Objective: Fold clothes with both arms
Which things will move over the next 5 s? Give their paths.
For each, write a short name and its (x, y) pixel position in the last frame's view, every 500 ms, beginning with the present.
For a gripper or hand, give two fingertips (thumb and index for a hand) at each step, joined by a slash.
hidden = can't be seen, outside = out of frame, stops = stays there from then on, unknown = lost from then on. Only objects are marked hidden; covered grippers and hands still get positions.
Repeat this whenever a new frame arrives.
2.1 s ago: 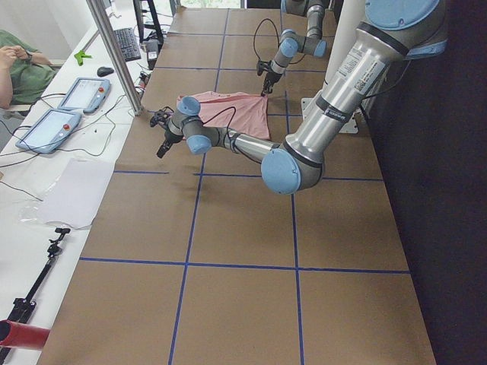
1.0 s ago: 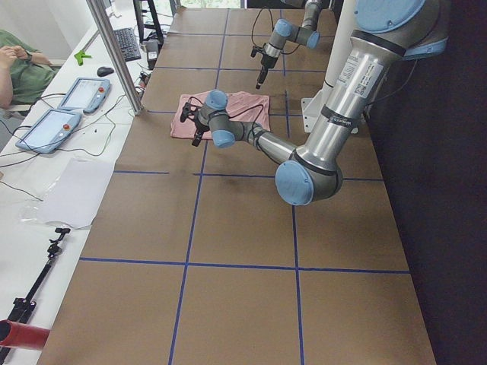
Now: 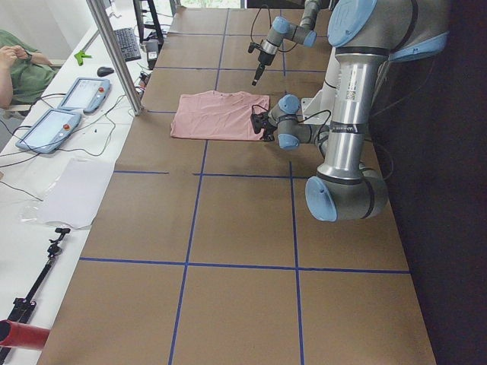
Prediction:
robot's left gripper: (261, 139)/(258, 129) (266, 140)/(263, 131) (269, 140)/(266, 132) stops
robot's right gripper: (253, 86)/(256, 80) (253, 86)/(256, 80) (253, 86)/(256, 80) (253, 86)/(256, 81) (253, 93)/(259, 88) (255, 101)/(262, 94) (258, 104)/(264, 98) (260, 105)/(266, 99) (260, 106)/(265, 101) stops

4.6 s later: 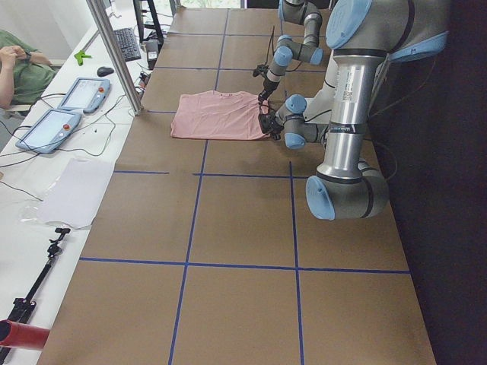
pink shirt: (221, 116) (221, 115) (223, 114) (241, 113) (249, 113) (245, 114) stops
hand on the left: (16, 49)/(20, 52) (16, 49)/(20, 52) (16, 49)/(20, 52) (15, 49)/(19, 52) (14, 49)/(18, 51) (13, 47)/(16, 50) (12, 47)/(15, 47) (10, 47)/(13, 45) (11, 47)/(14, 46) (12, 47)/(16, 49) (14, 47)/(18, 52)
robot's left gripper: (268, 134)/(268, 133) (268, 133)/(268, 133) (271, 121)/(271, 120) (289, 92)/(288, 92) (280, 96)/(280, 95) (254, 105)/(254, 104) (228, 119)/(228, 119) (221, 126)/(221, 125) (221, 130)/(222, 121) (220, 131)/(223, 116) (220, 130)/(223, 116)
robot's right gripper: (260, 105)/(265, 101) (262, 103)/(263, 102) (263, 95)/(263, 94) (278, 70)/(278, 70) (267, 77)/(268, 77) (242, 86)/(242, 86) (233, 95)/(233, 94) (231, 97)/(232, 97) (229, 99)/(233, 94) (237, 105)/(240, 95) (233, 106)/(235, 95)

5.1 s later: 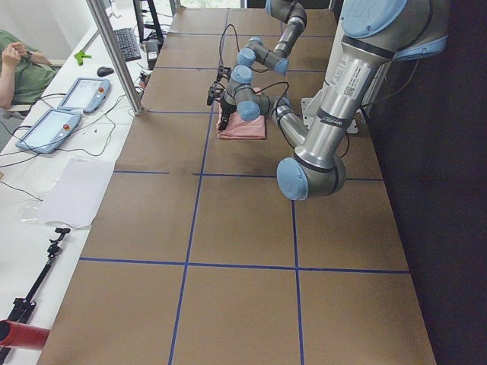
robot's left gripper: (220, 130)/(223, 115) (222, 131)/(224, 117) (227, 136)/(227, 123) (216, 147)/(218, 135) (189, 158)/(196, 146) (190, 151)/(197, 138) (181, 155)/(193, 142) (169, 192)/(187, 178) (190, 238)/(205, 218) (207, 254)/(219, 231) (209, 260)/(220, 235)
robot's right gripper: (227, 104)/(230, 92) (204, 87)/(206, 75) (200, 84)/(202, 73) (200, 84)/(202, 73) (202, 84)/(204, 73) (204, 74)/(205, 64) (206, 51)/(206, 41) (221, 22)/(220, 14) (239, 19)/(239, 13) (248, 16)/(248, 10) (252, 12)/(252, 6)

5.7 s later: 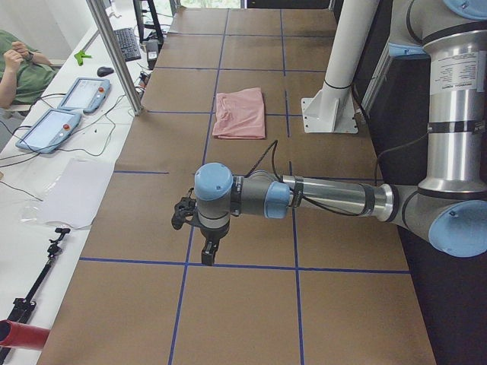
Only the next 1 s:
hand on the left: (17, 52)/(22, 57) (12, 51)/(15, 52) (7, 50)/(9, 46)

